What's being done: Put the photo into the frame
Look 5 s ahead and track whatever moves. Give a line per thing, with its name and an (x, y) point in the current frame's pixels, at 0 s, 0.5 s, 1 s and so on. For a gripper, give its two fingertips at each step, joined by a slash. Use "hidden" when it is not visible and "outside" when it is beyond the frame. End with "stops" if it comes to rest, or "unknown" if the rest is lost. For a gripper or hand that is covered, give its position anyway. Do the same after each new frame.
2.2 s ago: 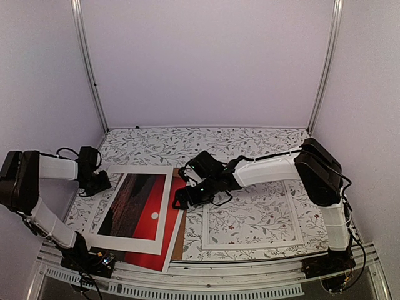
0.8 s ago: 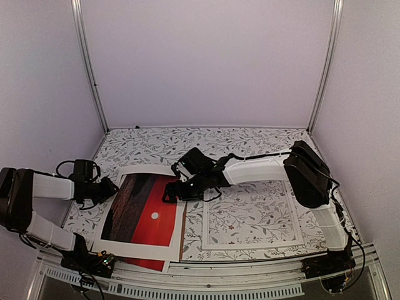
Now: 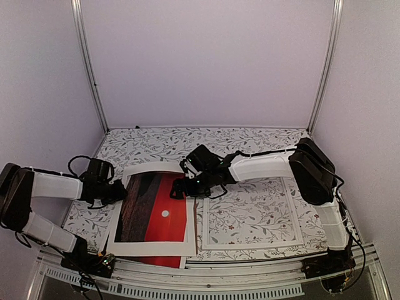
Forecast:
white mat border: (154, 205) (154, 208) (155, 208) (156, 208) (156, 208) (156, 208) (157, 208) (159, 208) (160, 208) stops
robot's left gripper: (123, 196)/(128, 194) (126, 198)/(131, 196) (118, 188)/(130, 186) (116, 196)/(129, 194) (118, 200)/(129, 198) (118, 202)/(130, 199) (116, 205)/(128, 202) (120, 205)/(131, 203) (127, 206)/(135, 203) (120, 206)/(132, 203) (123, 206)/(134, 203)
robot's right gripper: (171, 196)/(191, 196) (171, 196)/(190, 196) (173, 197)/(193, 195) (179, 199)/(198, 196) (182, 199)/(202, 196) (184, 200)/(204, 196) stops

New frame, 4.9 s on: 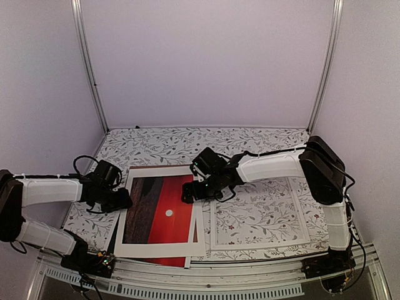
white mat border: (161, 208) (165, 204) (167, 201) (169, 199) (169, 200) (168, 200) (171, 193) (173, 188) stops
robot's left gripper: (122, 207)/(133, 204) (129, 206)/(138, 204) (134, 205)/(140, 203) (139, 203)/(144, 203) (139, 202)/(141, 202) (136, 202)/(136, 202) (135, 195)/(135, 195) (136, 191)/(136, 191) (138, 193)/(138, 193) stops
robot's right gripper: (183, 200)/(205, 198) (183, 200)/(204, 199) (182, 200)/(202, 199) (182, 200)/(202, 199) (182, 200)/(202, 199) (185, 200)/(206, 198) (193, 196)/(215, 194) (200, 190)/(220, 189) (195, 181)/(213, 183) (198, 184)/(209, 186) (200, 181)/(206, 183)

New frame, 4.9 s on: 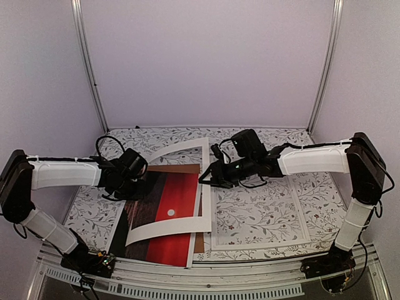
white mat border: (172, 187) (183, 188) (204, 189) (243, 188) (254, 191) (256, 189) (257, 189) (257, 192) (256, 194) stops
robot's left gripper: (138, 195)/(138, 195) (138, 195)/(139, 195) (137, 185)/(152, 184) (144, 182)/(160, 182) (148, 183)/(164, 185) (152, 180)/(168, 182) (160, 179)/(176, 181) (163, 181)/(179, 184) (164, 181)/(180, 185) stops
robot's right gripper: (200, 181)/(207, 183) (203, 180)/(203, 180) (235, 177)/(235, 177) (279, 180)/(279, 180) (289, 181)/(289, 181) (289, 177)/(289, 177) (289, 176)/(289, 176) (286, 180)/(287, 180) (287, 184)/(288, 184) (288, 187)/(290, 187) (286, 188)/(288, 188)

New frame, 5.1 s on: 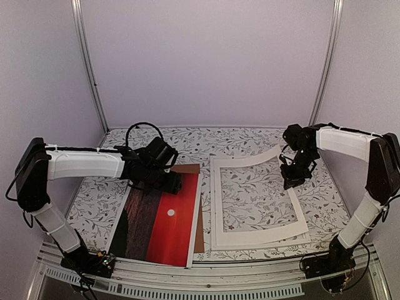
white mat border: (256, 196) (256, 196) (256, 196) (256, 197) (256, 197) (256, 197) (256, 197) (253, 196) (249, 194) stops
white picture frame: (256, 198) (256, 198) (256, 198) (256, 198) (256, 198) (256, 198) (256, 198) (253, 196) (249, 195) stops
robot's left gripper: (165, 183)/(181, 187) (165, 183)/(181, 187) (164, 184)/(180, 188) (163, 184)/(179, 188) (160, 182)/(179, 187) (159, 181)/(178, 186) (158, 181)/(177, 186) (153, 181)/(173, 186) (147, 183)/(165, 186) (136, 184)/(154, 185) (127, 189)/(144, 187)
robot's right gripper: (285, 188)/(288, 188) (283, 189)/(290, 188) (283, 188)/(295, 186) (283, 186)/(298, 184) (288, 182)/(305, 183) (290, 181)/(299, 182) (289, 182)/(294, 183) (289, 183)/(292, 183) (285, 181)/(288, 182) (278, 174)/(288, 175) (229, 175)/(241, 173)

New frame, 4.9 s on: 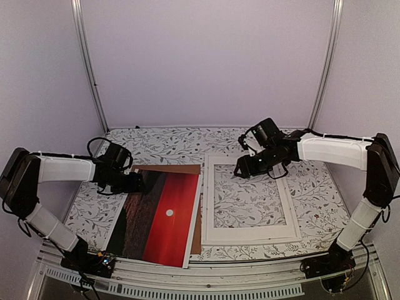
robot's left gripper: (127, 189)/(144, 187) (124, 188)/(140, 184) (122, 190)/(138, 187) (121, 195)/(136, 190) (123, 197)/(137, 192) (123, 199)/(132, 196) (124, 201)/(133, 197) (122, 196)/(135, 193) (124, 194)/(137, 191) stops
robot's right gripper: (234, 174)/(246, 172) (183, 204)/(194, 200) (188, 211)/(200, 206) (194, 208)/(207, 204) (189, 204)/(202, 201) (188, 202)/(201, 200) (190, 197)/(202, 195) (188, 194)/(200, 193) stops

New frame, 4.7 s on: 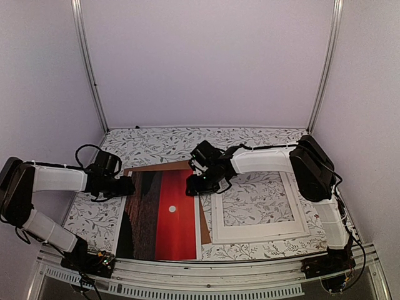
robot's left gripper: (121, 191)/(134, 188) (122, 193)/(136, 190) (123, 192)/(137, 191) (131, 194)/(144, 194) (128, 194)/(142, 193) (125, 188)/(139, 186) (127, 188)/(141, 187) (136, 190)/(148, 188) (141, 192)/(152, 191) stops
robot's right gripper: (188, 194)/(201, 192) (188, 193)/(201, 192) (188, 194)/(200, 193) (187, 193)/(200, 193) (189, 192)/(202, 191) (194, 191)/(207, 190) (192, 192)/(205, 192) (189, 192)/(202, 192) (191, 187)/(203, 190) (189, 183)/(200, 189) (188, 181)/(197, 188)

